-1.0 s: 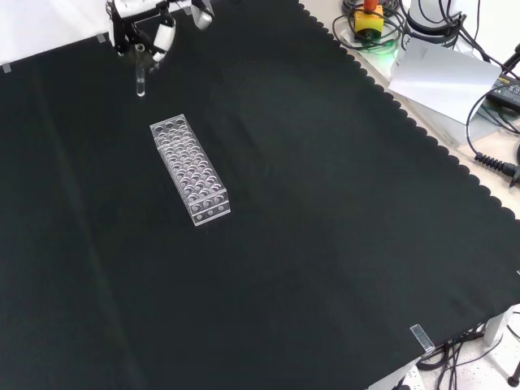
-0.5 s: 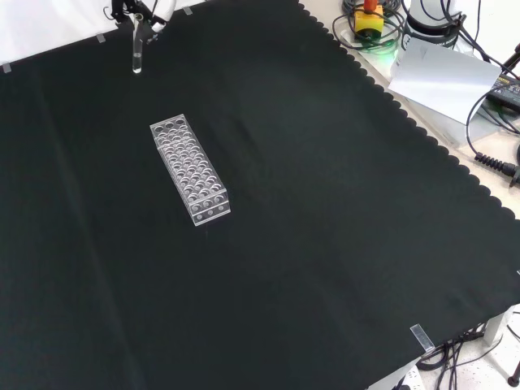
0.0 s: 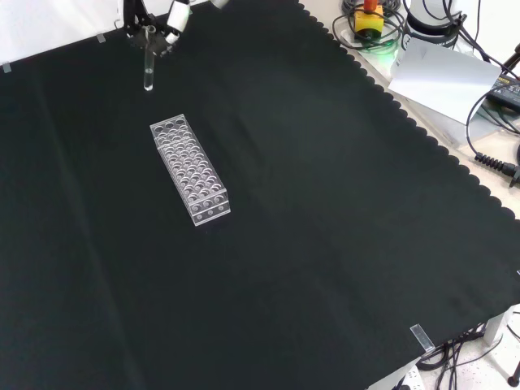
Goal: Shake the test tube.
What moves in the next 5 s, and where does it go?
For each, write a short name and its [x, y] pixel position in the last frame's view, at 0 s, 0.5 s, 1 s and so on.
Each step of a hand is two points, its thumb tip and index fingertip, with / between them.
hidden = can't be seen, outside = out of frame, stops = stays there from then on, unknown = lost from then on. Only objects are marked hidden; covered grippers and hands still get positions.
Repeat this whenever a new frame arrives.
clear glass test tube: [149, 58] [154, 76] [155, 76] [155, 52] [154, 25] [151, 17] [151, 34] [151, 57] [151, 69] [156, 59] [156, 18]
five-fingered robot hand: [139, 41]/[158, 46] [143, 53]/[162, 57] [142, 50]/[161, 54] [143, 32]/[161, 37] [143, 10]/[159, 17] [140, 3]/[156, 8] [138, 14]/[155, 19] [137, 31]/[155, 36] [137, 40]/[155, 44] [143, 36]/[160, 40] [142, 7]/[158, 8]

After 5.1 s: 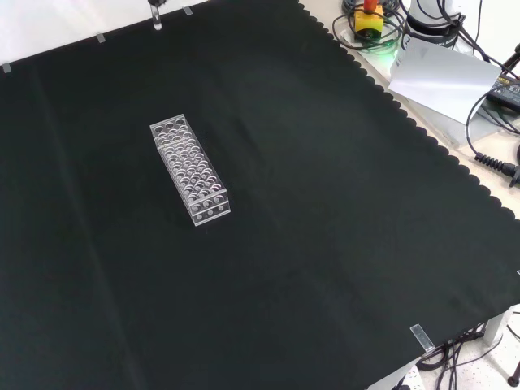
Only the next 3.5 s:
clear glass test tube: [155, 9] [153, 16] [154, 47] [154, 74] [152, 65] [151, 33] [151, 11] [152, 23]
five-fingered robot hand: [141, 0]/[157, 1] [139, 6]/[156, 9] [140, 26]/[158, 31] [140, 49]/[159, 52] [139, 43]/[157, 45] [138, 19]/[155, 20] [137, 0]/[153, 2] [138, 2]/[154, 10]

